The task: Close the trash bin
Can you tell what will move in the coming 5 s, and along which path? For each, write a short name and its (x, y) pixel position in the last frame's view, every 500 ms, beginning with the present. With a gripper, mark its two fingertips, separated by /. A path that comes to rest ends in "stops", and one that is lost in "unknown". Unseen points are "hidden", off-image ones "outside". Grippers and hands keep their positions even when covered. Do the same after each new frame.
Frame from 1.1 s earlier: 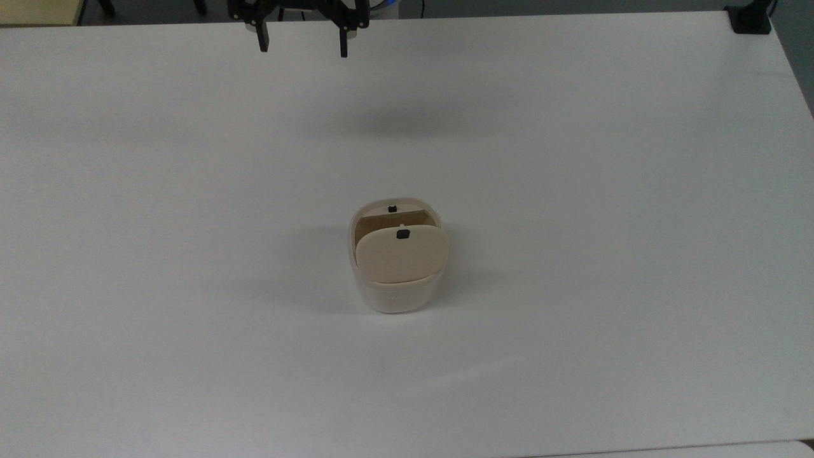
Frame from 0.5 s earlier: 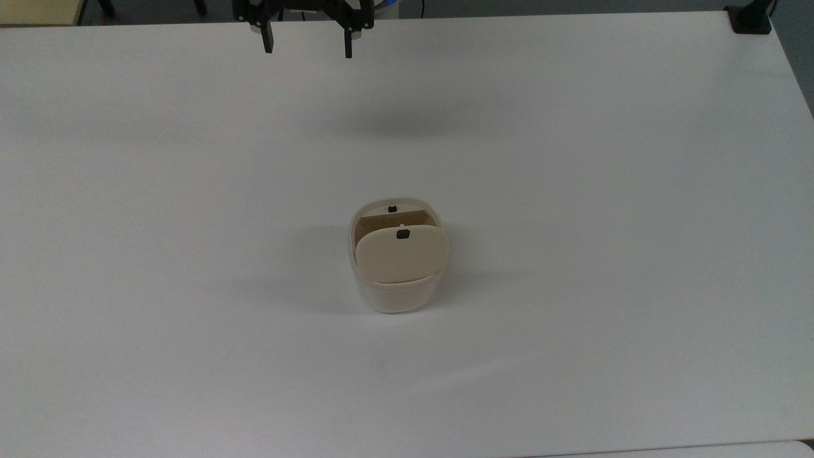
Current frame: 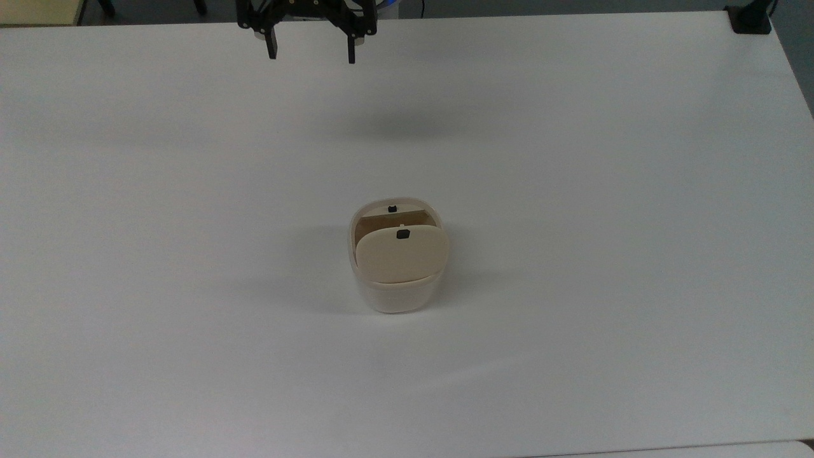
gripper: (278, 55)/(349, 59) (317, 79)/(380, 102) (339, 136)/(382, 174) (392, 208)/(414, 232) (402, 255)/(403, 256) (398, 262)/(399, 263) (394, 235)/(395, 236) (391, 222)/(392, 223) (397, 226)/(398, 226) (387, 223)/(387, 223) (355, 127)/(358, 128)

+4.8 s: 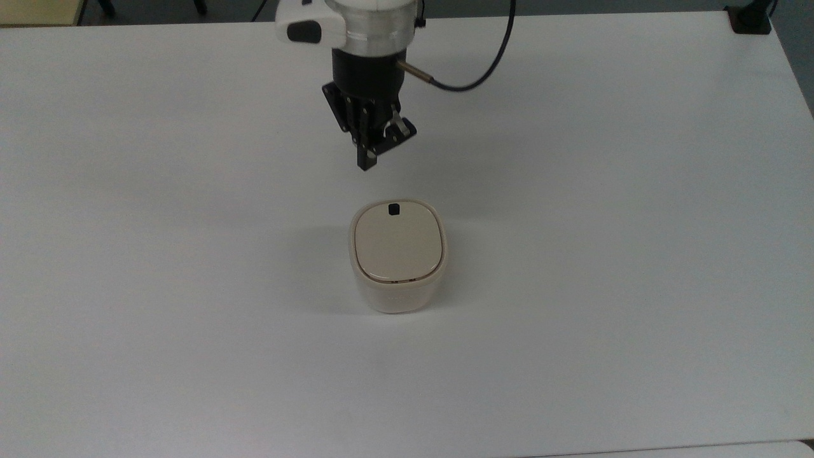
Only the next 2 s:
gripper: (367, 165)/(367, 165) (327, 67)/(357, 81) (294, 40)/(362, 57) (273, 42)/(345, 48) (265, 21)/(336, 23)

